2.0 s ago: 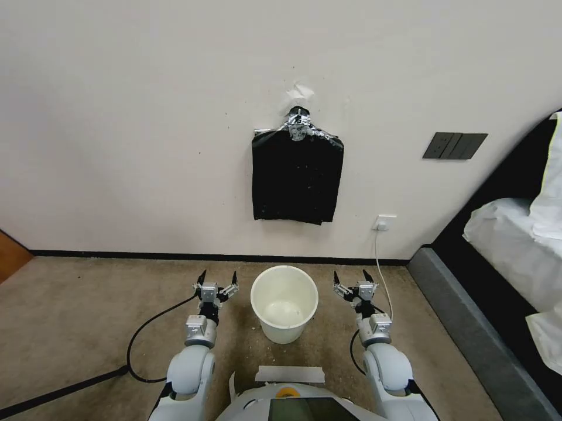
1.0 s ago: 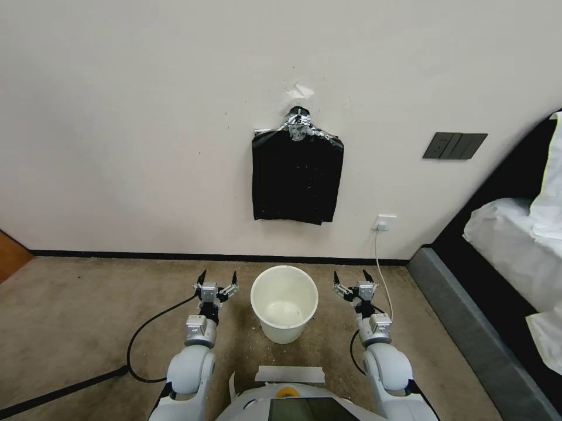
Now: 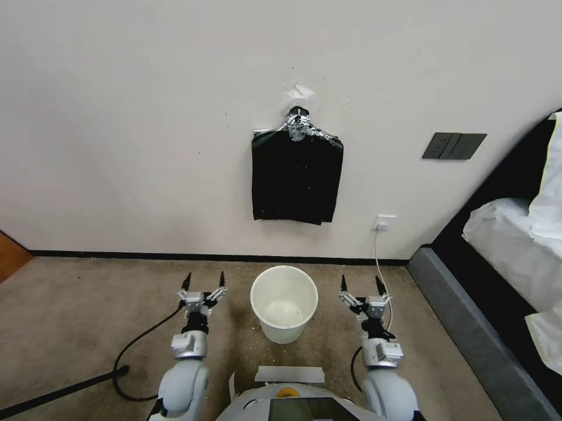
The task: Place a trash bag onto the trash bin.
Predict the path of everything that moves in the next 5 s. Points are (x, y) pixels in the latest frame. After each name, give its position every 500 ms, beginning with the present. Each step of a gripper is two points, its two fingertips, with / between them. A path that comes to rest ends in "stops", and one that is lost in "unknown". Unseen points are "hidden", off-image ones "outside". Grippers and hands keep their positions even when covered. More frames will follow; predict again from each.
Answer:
robot's left gripper: (190, 275)/(222, 273) (200, 278)/(231, 278) (189, 284)/(221, 283) (179, 288)/(213, 286) (176, 287)/(210, 285) (174, 290)/(208, 287) stops
robot's right gripper: (373, 277)/(340, 276) (361, 275)/(330, 274) (332, 220)/(312, 213) (309, 162)/(301, 141) (298, 145)/(291, 121) (297, 132)/(291, 105) (304, 144)/(299, 119) (301, 128)/(295, 101) (297, 123)/(291, 103) (297, 121)/(296, 115) (296, 123)/(296, 123)

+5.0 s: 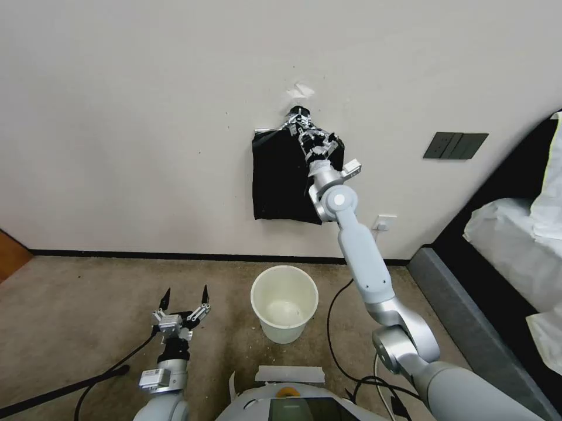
black and silver trash bag: (297, 173) (296, 172) (292, 173) (290, 174) (290, 177) (289, 180) stops
robot's left gripper: (171, 290)/(206, 287) (172, 291)/(207, 287) (178, 290)/(213, 287) (185, 289)/(219, 286) (190, 287)/(223, 285) (193, 285)/(226, 283) (203, 265)/(237, 267) (224, 227)/(257, 235) (249, 204)/(279, 210) (267, 203)/(295, 209) (280, 202)/(294, 205)
robot's right gripper: (296, 123)/(296, 123) (289, 151)/(289, 151) (285, 193)/(285, 193) (281, 216)/(281, 216) (279, 234)/(279, 234) (273, 250)/(273, 250) (273, 259)/(273, 259) (275, 246)/(275, 246) (280, 242)/(280, 242) (283, 240)/(282, 240) (286, 239)/(286, 240)

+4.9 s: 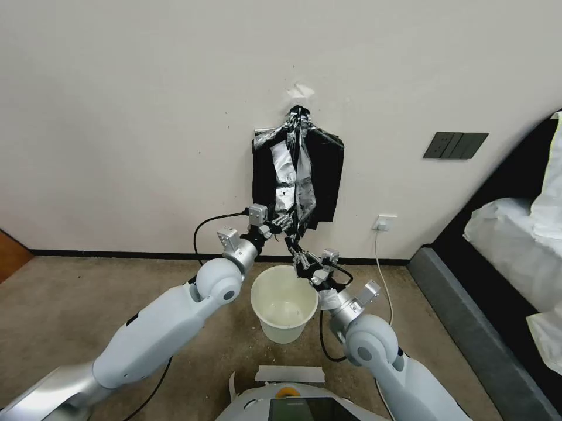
black and silver trash bag: (292, 182) (292, 182) (291, 183) (290, 185) (292, 186) (292, 188) (289, 211) (286, 235) (285, 256) (286, 272) (285, 284)
robot's left gripper: (278, 202)/(295, 205) (285, 201)/(287, 202) (278, 199)/(278, 199) (278, 201)/(278, 201) (280, 199)/(280, 199) (277, 204)/(277, 204) (268, 220)/(268, 220) (261, 225)/(261, 225) (264, 232)/(264, 232) (266, 248)/(266, 248) (259, 272)/(259, 272)
robot's right gripper: (286, 239)/(286, 239) (286, 239)/(286, 239) (307, 234)/(301, 235) (316, 213)/(294, 220) (314, 200)/(298, 206) (311, 198)/(311, 198) (298, 215)/(298, 215) (302, 229)/(302, 229) (302, 242)/(302, 242) (303, 262)/(303, 262) (306, 279)/(306, 279)

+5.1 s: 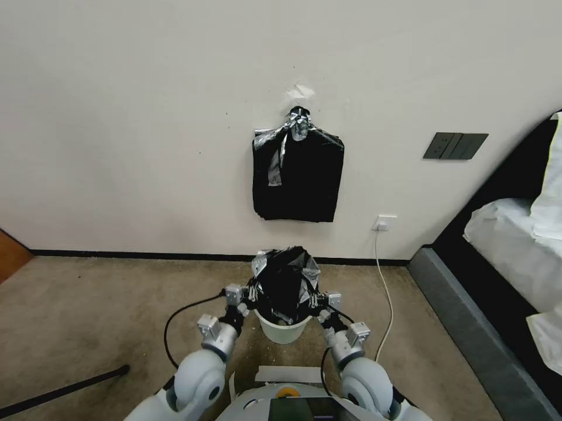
black and silver trash bag: (284, 286) (284, 291) (283, 295) (284, 303) stops
robot's left gripper: (259, 276)/(259, 276) (255, 291)/(255, 291) (247, 309)/(247, 309) (248, 321)/(248, 321) (247, 315)/(247, 315) (239, 307)/(239, 307) (225, 313)/(239, 313) (208, 307)/(237, 312) (187, 292)/(222, 298) (188, 292)/(223, 300) (189, 300)/(225, 307)
robot's right gripper: (307, 282)/(307, 282) (315, 296)/(314, 296) (319, 307)/(318, 307) (318, 311)/(318, 311) (318, 311)/(317, 311) (318, 309)/(317, 309) (331, 315)/(316, 314) (343, 308)/(315, 309) (320, 253)/(296, 267) (299, 247)/(286, 266) (289, 258)/(281, 278)

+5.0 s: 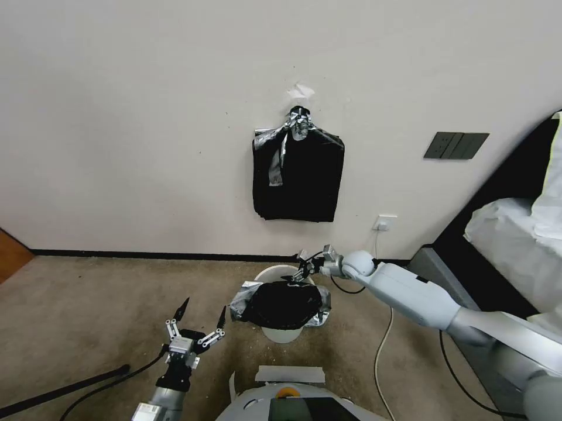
black and silver trash bag: (281, 304) (281, 304) (281, 304) (280, 306) (286, 294) (287, 284) (278, 293) (276, 297) (275, 302) stops
white trash bin: (284, 303) (284, 303) (284, 302) (284, 298) (292, 289) (297, 288) (291, 299) (288, 302) (286, 305) stops
robot's left gripper: (189, 300)/(225, 307) (191, 301)/(227, 307) (188, 299)/(224, 305) (187, 297)/(223, 301) (185, 291)/(221, 295) (184, 288)/(219, 289) (183, 285)/(217, 286) (185, 287)/(219, 288) (188, 290)/(221, 291) stops
robot's right gripper: (289, 258)/(281, 278) (289, 264)/(284, 276) (287, 270)/(286, 272) (291, 270)/(290, 271) (310, 264)/(309, 265) (325, 270)/(323, 270) (318, 286)/(317, 285) (312, 293)/(310, 292) (329, 291)/(314, 285) (305, 274)/(279, 281) (283, 278)/(261, 294)

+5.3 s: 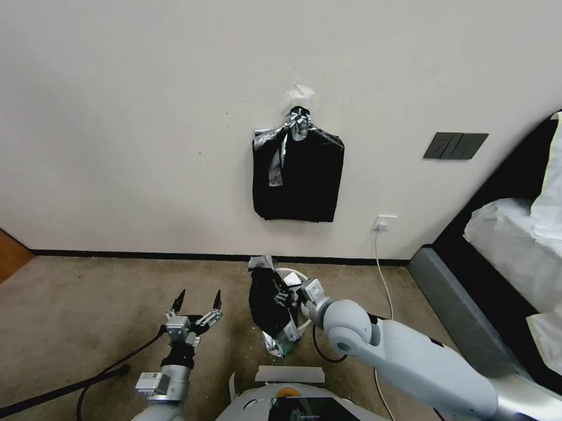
black and silver trash bag: (273, 305) (273, 305) (274, 304) (275, 303) (276, 303) (276, 303) (278, 299) (280, 291) (281, 282) (281, 271) (280, 264)
white trash bin: (284, 307) (284, 307) (284, 307) (284, 307) (284, 306) (283, 306) (284, 303) (286, 297) (288, 294) (286, 292) (283, 288)
robot's left gripper: (186, 292)/(220, 291) (191, 288)/(224, 288) (204, 286)/(235, 286) (225, 286)/(253, 287) (238, 288)/(264, 287) (247, 298)/(269, 295) (251, 298)/(259, 297) (258, 292)/(259, 292) (256, 277)/(257, 277) (257, 275)/(258, 275) (247, 262)/(248, 262)
robot's right gripper: (285, 279)/(272, 290) (280, 284)/(279, 285) (285, 282)/(285, 282) (290, 279)/(290, 279) (291, 279)/(291, 280) (292, 280)/(292, 280) (293, 281)/(293, 281) (294, 270)/(294, 270) (308, 254)/(308, 254) (316, 245)/(315, 245) (326, 272)/(326, 272)

